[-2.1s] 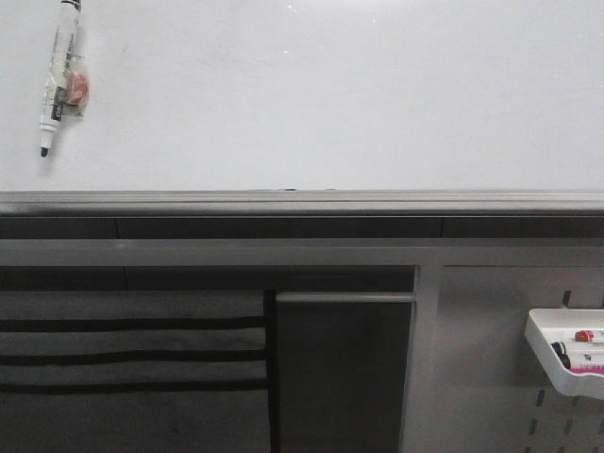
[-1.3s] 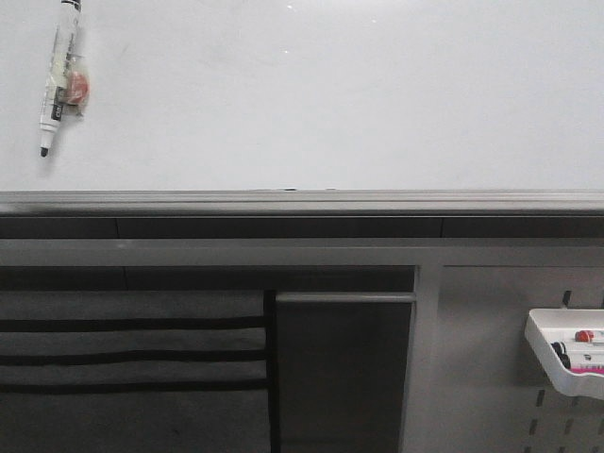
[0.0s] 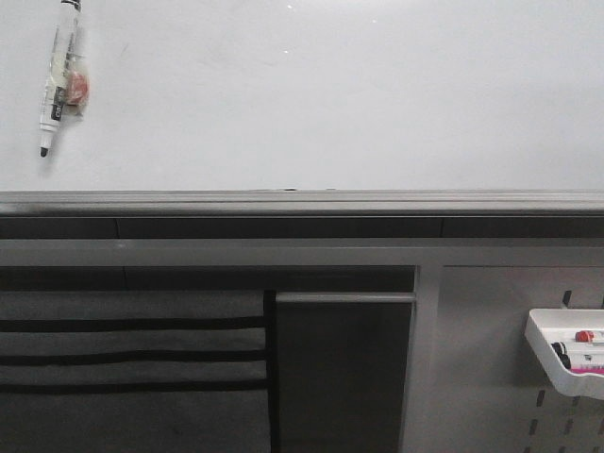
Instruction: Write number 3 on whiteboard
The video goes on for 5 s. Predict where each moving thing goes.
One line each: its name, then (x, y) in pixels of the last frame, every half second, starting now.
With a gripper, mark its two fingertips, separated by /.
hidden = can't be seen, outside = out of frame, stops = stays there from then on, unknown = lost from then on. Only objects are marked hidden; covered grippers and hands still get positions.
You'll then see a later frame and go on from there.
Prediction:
left gripper: outside outside outside outside outside outside (57, 107)/(40, 44) (91, 115)/(76, 60) (93, 114)/(94, 74) (91, 114)/(101, 81) (83, 117)/(94, 79)

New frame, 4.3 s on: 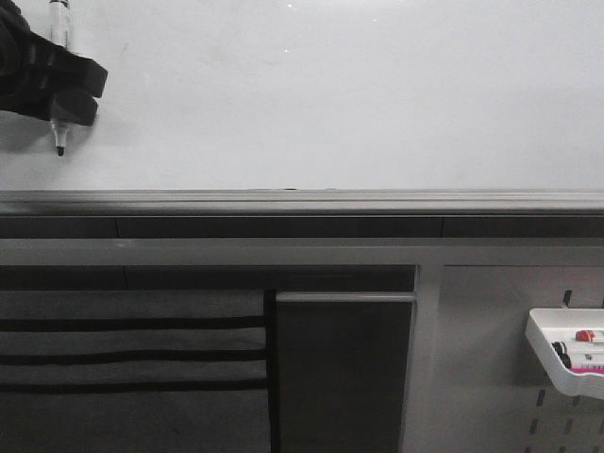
white marker with taped red magnet: (61, 73) (62, 73) (62, 73) (36, 51) (11, 9) (43, 2) (49, 4) (34, 28) (28, 41) stops
left gripper: (94, 113)/(104, 82) (86, 116)/(97, 80) (78, 119)/(90, 77) (42, 101)/(42, 53) (5, 45)/(4, 16) (17, 56)/(36, 51) (13, 77)/(37, 74) outside outside outside outside
right gripper: outside outside outside outside outside outside outside (151, 0)/(193, 0) (90, 0)/(140, 13) (55, 23)/(111, 35) (80, 34)/(117, 41)

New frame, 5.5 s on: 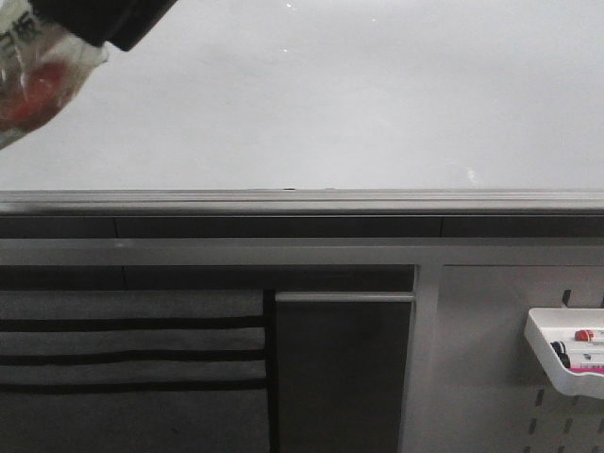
white marker with taped red magnet: (25, 42) (140, 13) (377, 4) (458, 7) (399, 27) (380, 57) (359, 49) (308, 14) (288, 0) stops
right gripper: (82, 34)/(118, 42) (193, 0)/(217, 0) outside (472, 9)/(498, 17) (410, 22)/(435, 28) (384, 52)/(408, 56) outside outside outside outside (347, 6)/(368, 0)

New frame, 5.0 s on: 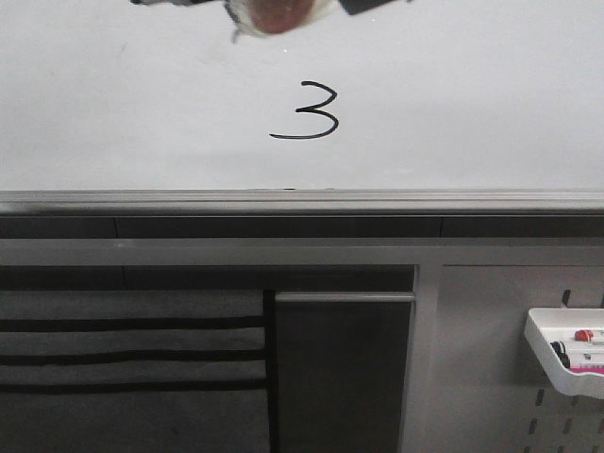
white marker with taped red magnet: (288, 0) (252, 2) (245, 2) (238, 3) (236, 3) (236, 3) (217, 1) (58, 8) (14, 23) (9, 40) (3, 57)
left gripper: outside (140, 0)/(130, 33) (141, 0)/(141, 58) (148, 0)/(150, 60) (151, 11)/(156, 46) (151, 16)/(157, 45) (136, 11)/(141, 42) (31, 41)/(32, 31) (7, 63)/(13, 39) (8, 79)/(23, 51) (9, 96)/(33, 64)
right gripper: (347, 6)/(368, 0) (300, 17)/(325, 4) (291, 19)/(316, 5) (282, 20)/(309, 5) (279, 20)/(307, 5) (279, 21)/(307, 5) outside outside outside outside outside

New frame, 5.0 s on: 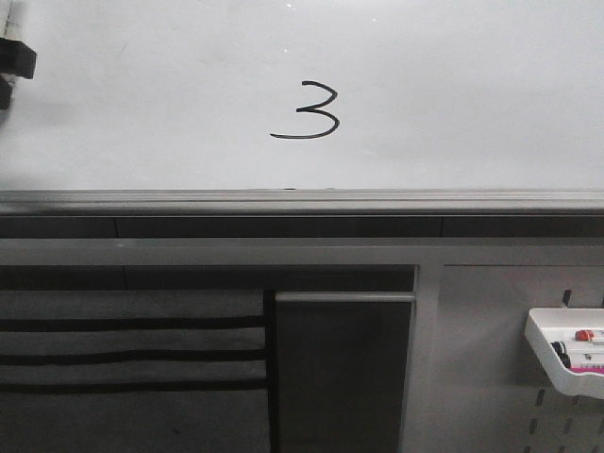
white marker with taped red magnet: (3, 57) (10, 60) (16, 63) (19, 67) (19, 71) stops
left gripper: (9, 96)/(33, 64) (17, 104)/(37, 67) (25, 112)/(41, 70) (30, 115)/(43, 72) (31, 94)/(40, 56) (32, 40)/(32, 16) outside outside outside outside outside

